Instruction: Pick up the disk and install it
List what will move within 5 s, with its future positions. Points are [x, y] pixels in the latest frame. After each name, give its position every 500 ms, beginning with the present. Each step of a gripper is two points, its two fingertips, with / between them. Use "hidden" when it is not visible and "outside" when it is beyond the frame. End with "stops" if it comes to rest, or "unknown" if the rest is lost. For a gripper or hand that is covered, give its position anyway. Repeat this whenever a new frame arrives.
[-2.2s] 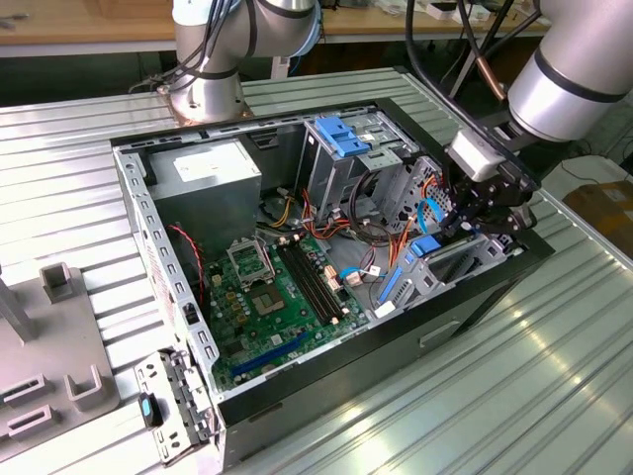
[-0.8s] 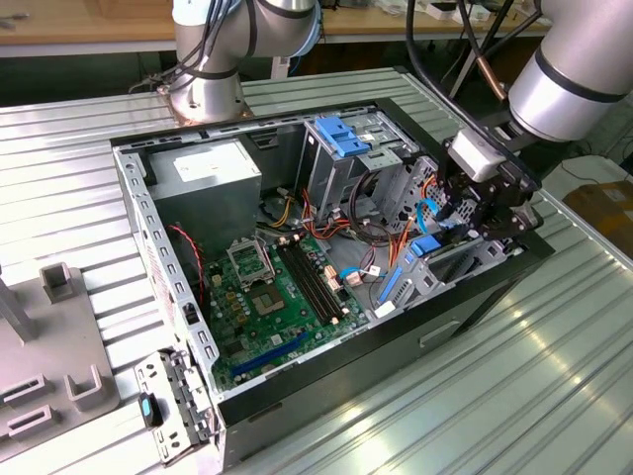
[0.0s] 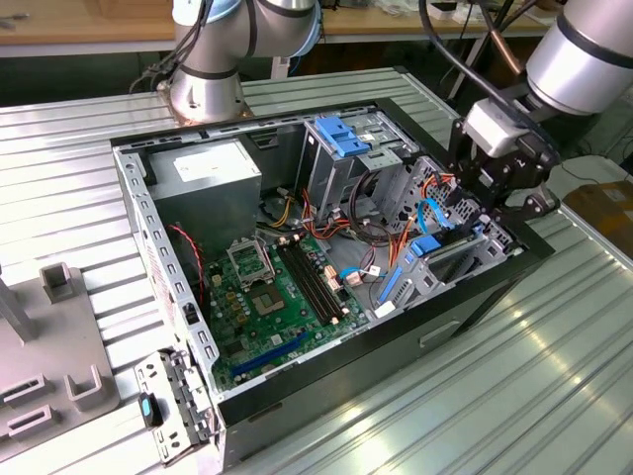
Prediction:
gripper: [456, 202]/[473, 222] [460, 196]/[478, 216] [464, 190]/[482, 210] [465, 189]/[483, 209] [465, 187]/[483, 207] [464, 186]/[484, 205] [464, 185]/[484, 204] [456, 174]/[476, 191] [459, 169]/[478, 186] [461, 166]/[481, 183] [469, 161]/[489, 177]

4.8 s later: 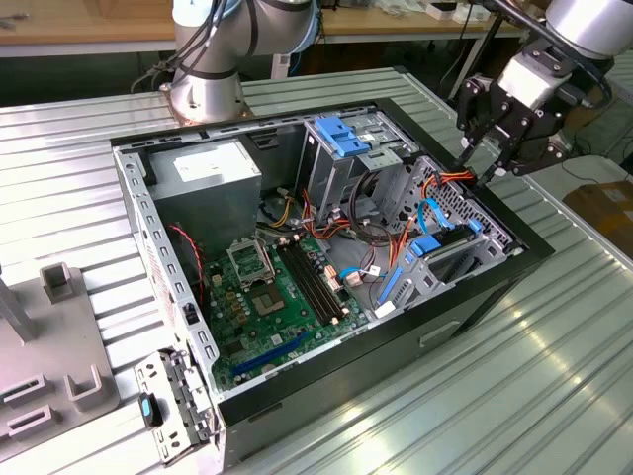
gripper: [465, 163]/[485, 179] [471, 161]/[491, 176] [470, 162]/[491, 175] [472, 160]/[493, 174] [474, 160]/[495, 173] [479, 158]/[500, 170] [483, 156]/[505, 168] [481, 158]/[503, 168] [483, 160]/[505, 167] stops

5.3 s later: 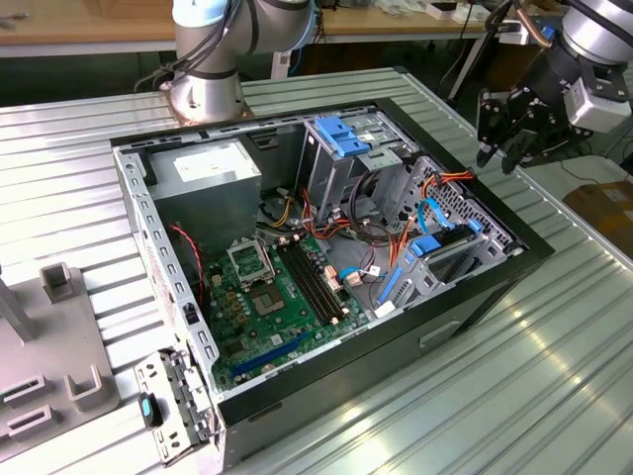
gripper: [483, 160]/[506, 166] [480, 162]/[503, 167] [480, 162]/[503, 167] [477, 164]/[500, 168] [477, 169]/[500, 171] [469, 169]/[492, 170] [470, 169]/[492, 171] [470, 169]/[492, 170] [470, 169]/[492, 171] [475, 170]/[485, 171] [476, 171]/[484, 171]

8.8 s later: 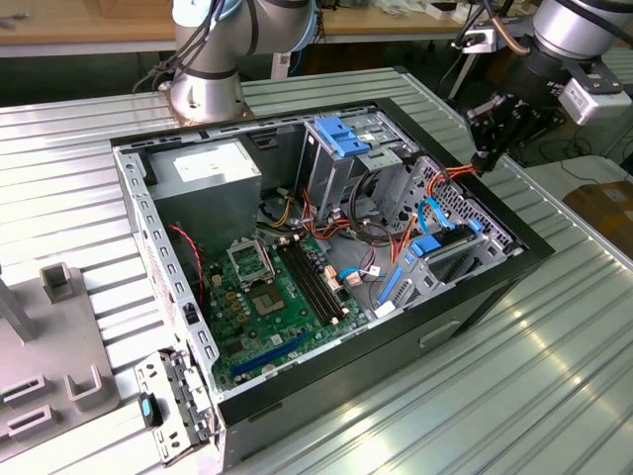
orange power cable with black connector: [446, 179] [442, 180] [438, 181] [433, 182] stops
gripper: [482, 164]/[486, 163] [480, 164]/[484, 163] [473, 166]/[477, 166] [462, 170]/[466, 169] [458, 171]/[463, 170] [459, 171]/[463, 171] [461, 173]/[466, 173] stops

